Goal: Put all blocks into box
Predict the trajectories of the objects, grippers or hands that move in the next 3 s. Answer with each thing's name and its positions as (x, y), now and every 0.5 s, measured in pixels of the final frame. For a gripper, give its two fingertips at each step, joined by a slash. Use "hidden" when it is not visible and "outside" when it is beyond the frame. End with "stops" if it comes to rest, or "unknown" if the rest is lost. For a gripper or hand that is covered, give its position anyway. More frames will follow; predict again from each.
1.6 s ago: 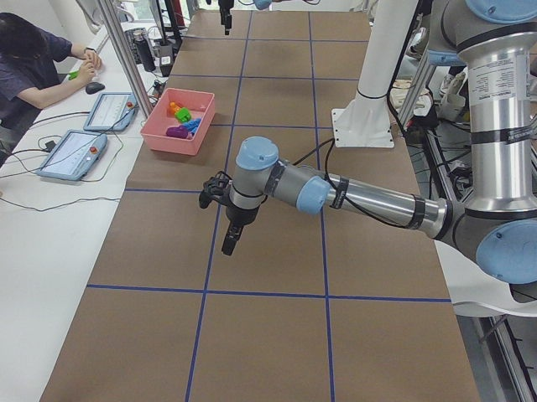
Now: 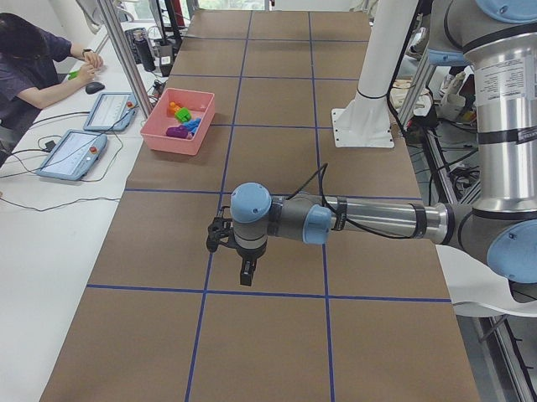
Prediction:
robot's left gripper: (248, 280)/(255, 251) (246, 286)/(252, 257) (246, 286)/(252, 258) (236, 282)/(243, 253) stops

